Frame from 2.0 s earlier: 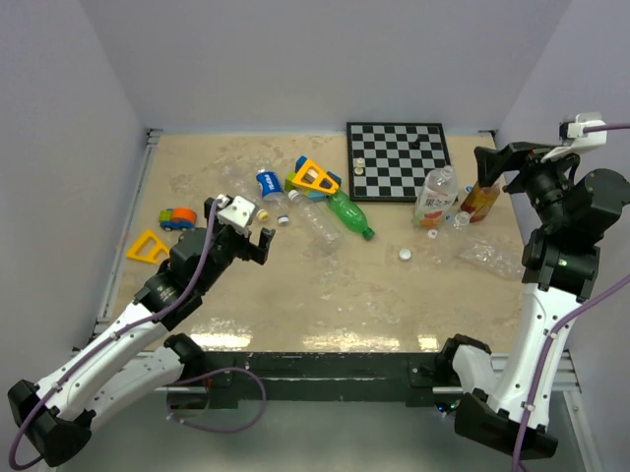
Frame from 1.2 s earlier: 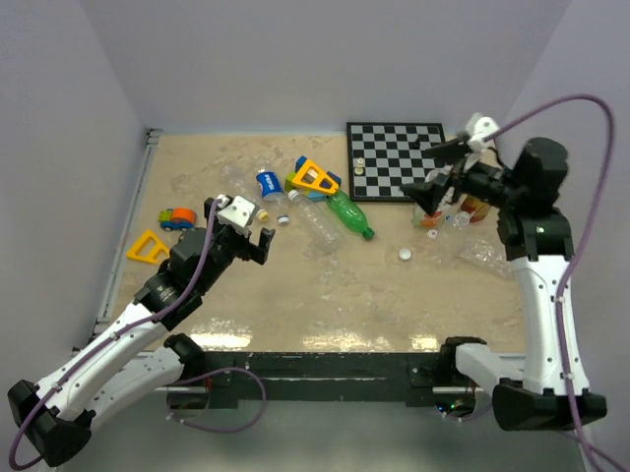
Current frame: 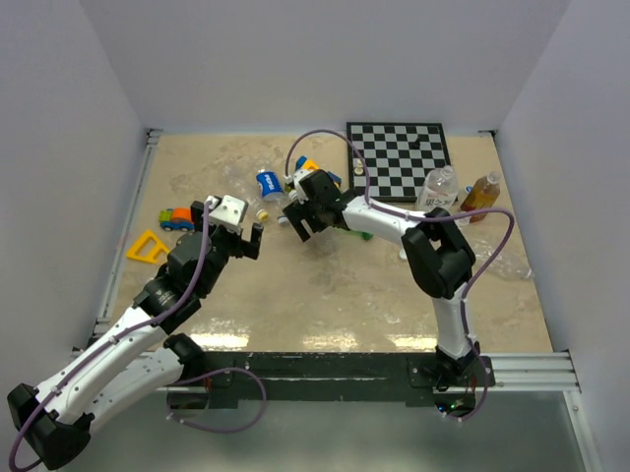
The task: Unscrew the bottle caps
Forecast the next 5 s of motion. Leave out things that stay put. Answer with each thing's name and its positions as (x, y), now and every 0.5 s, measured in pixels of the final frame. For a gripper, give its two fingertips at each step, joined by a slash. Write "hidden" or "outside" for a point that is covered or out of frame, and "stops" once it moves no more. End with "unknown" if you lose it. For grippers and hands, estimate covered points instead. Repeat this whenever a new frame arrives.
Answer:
clear plastic bottle: (317, 222) (313, 222) (325, 208) (329, 222) (329, 229) (329, 232) (329, 232) (328, 232) (328, 233) (328, 236) (328, 241)
white and blue bottle cap: (293, 196) (294, 195) (291, 185) (289, 214) (288, 225) (287, 229) (287, 229) (287, 230) (287, 231) (286, 235) (288, 240)
robot's left gripper: (222, 209)/(259, 223) (222, 209)/(260, 223) (250, 212)/(283, 228) (281, 204)/(303, 220) (274, 216)/(286, 232) (286, 231)/(293, 241) (286, 229)/(292, 235) (286, 230)/(290, 230) (278, 233)/(289, 230) (271, 220)/(288, 245) (291, 231)/(295, 247)
robot's right gripper: (302, 233)/(325, 215) (309, 233)/(322, 223) (322, 214)/(330, 199) (330, 244)/(331, 226) (331, 248)/(331, 230) (331, 250)/(330, 232) (331, 250)/(330, 233) (330, 249)/(329, 232) (328, 250)/(327, 232) (331, 254)/(330, 236) (332, 258)/(330, 241)

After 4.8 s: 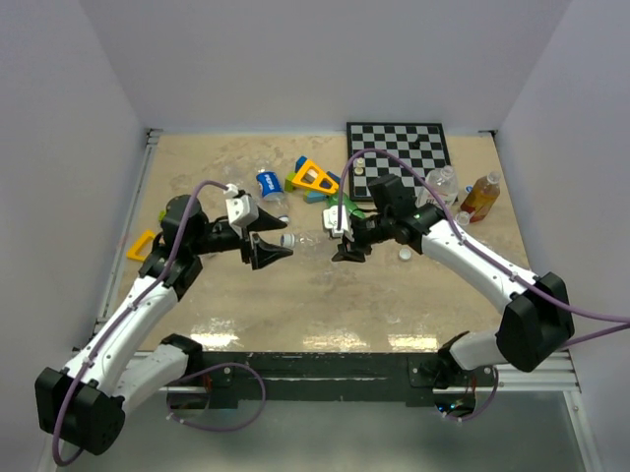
white and blue bottle cap: (287, 240) (288, 241) (289, 242) (290, 244) (287, 244) (287, 247) (288, 253) stops
robot's left gripper: (286, 225)/(292, 250) (288, 228)/(294, 246) (287, 233)/(291, 247) (290, 240)/(294, 246) (281, 241)/(287, 241) (260, 226)/(282, 246) (278, 229)/(287, 263) (289, 242)/(293, 262) (290, 249)/(292, 259) (287, 252)/(293, 254) (267, 242)/(287, 252)

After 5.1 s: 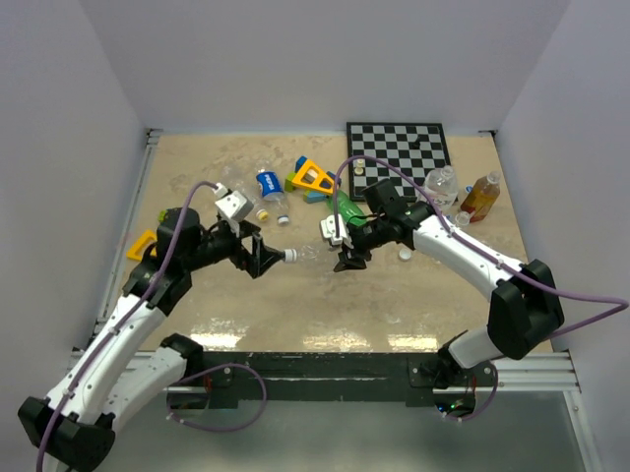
robot's left gripper: (261, 230)/(283, 253) (280, 239)/(287, 275) (289, 248)/(291, 264) (287, 249)/(291, 257) (280, 248)/(290, 252) (266, 226)/(283, 260) (283, 241)/(288, 276) (288, 249)/(290, 266) (289, 256)/(290, 263) (285, 247)/(290, 252) (274, 240)/(292, 248)

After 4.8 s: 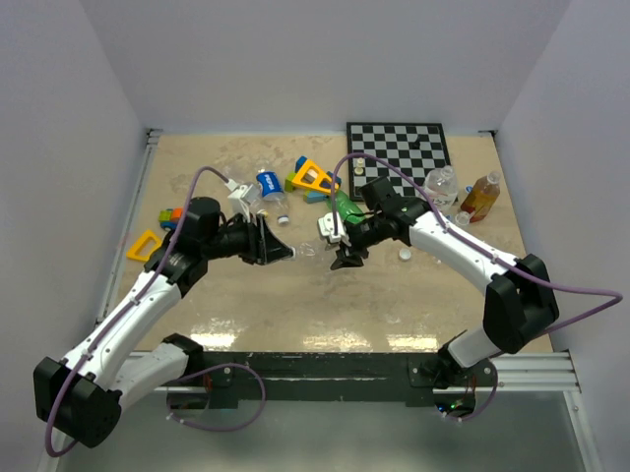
white and blue bottle cap: (289, 253) (289, 259) (289, 259) (289, 260) (289, 260) (290, 260) (291, 257) (292, 257) (290, 262) (291, 266) (292, 271)
robot's left gripper: (282, 248)/(291, 250) (266, 228)/(284, 260) (286, 243)/(291, 277) (290, 249)/(292, 271) (290, 250)/(292, 269) (291, 254)/(292, 265) (290, 249)/(294, 258) (287, 251)/(293, 255) (277, 233)/(295, 249) (274, 220)/(286, 260) (288, 249)/(290, 289)
robot's right gripper: (331, 268)/(326, 252) (333, 272)/(328, 257) (333, 272)/(329, 257) (334, 273)/(329, 258) (334, 273)/(329, 258) (334, 273)/(329, 258) (334, 272)/(329, 256) (334, 271)/(329, 256) (334, 275)/(329, 259) (335, 277)/(330, 262) (336, 281)/(330, 266)

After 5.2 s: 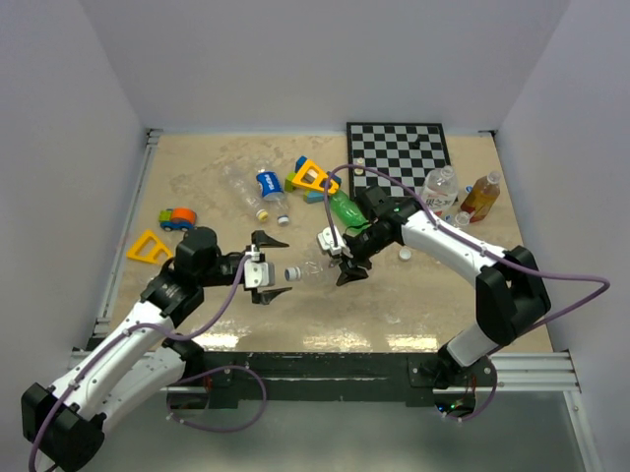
clear plastic bottle: (329, 263) (329, 264) (330, 263) (330, 261) (328, 262) (328, 262) (329, 262) (327, 261) (325, 258) (324, 256) (319, 247)
white and blue bottle cap: (292, 273) (293, 275) (294, 271) (295, 270) (291, 272) (292, 272) (293, 273) (280, 270) (267, 268) (255, 267) (254, 267)
robot's left gripper: (288, 246)/(291, 286) (293, 256)/(295, 282) (293, 265)/(295, 276) (290, 266)/(296, 269) (279, 250)/(291, 255) (277, 262)/(295, 274) (287, 271)/(297, 279) (279, 270)/(285, 274) (268, 267)/(276, 268) (259, 270)/(268, 269) (241, 242)/(272, 241)
robot's right gripper: (337, 283)/(330, 268) (337, 284)/(330, 269) (337, 283)/(331, 268) (337, 281)/(330, 266) (336, 282)/(329, 267) (335, 282)/(329, 267) (335, 282)/(329, 267) (331, 280)/(325, 265) (332, 278)/(326, 263) (330, 277)/(325, 262) (324, 276)/(320, 262)

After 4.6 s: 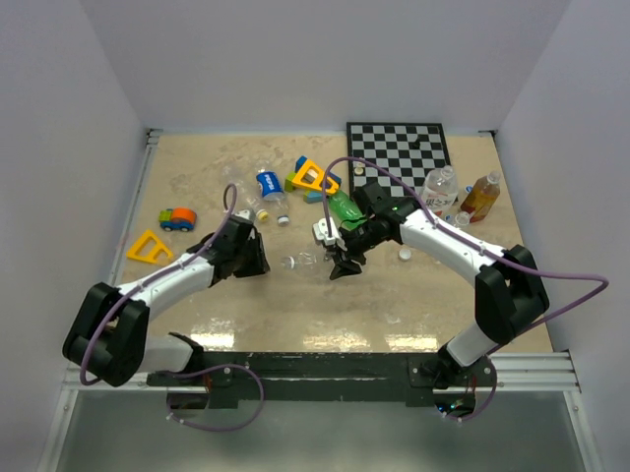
clear plastic bottle: (324, 256) (318, 245) (311, 234) (312, 236) (311, 237) (267, 218) (207, 188) stops
robot's left gripper: (256, 269)/(267, 267) (245, 240)/(275, 242) (273, 237)/(292, 248) (295, 230)/(305, 238) (298, 234)/(306, 241) (252, 215)/(269, 221) (199, 182)/(220, 183) (198, 186)/(218, 186) (198, 193)/(217, 192) (190, 195)/(218, 194) (183, 191)/(215, 190)
robot's right gripper: (330, 277)/(325, 262) (320, 274)/(317, 260) (308, 257)/(308, 246) (310, 266)/(306, 254) (312, 270)/(307, 256) (317, 260)/(317, 232) (319, 255)/(321, 226) stops

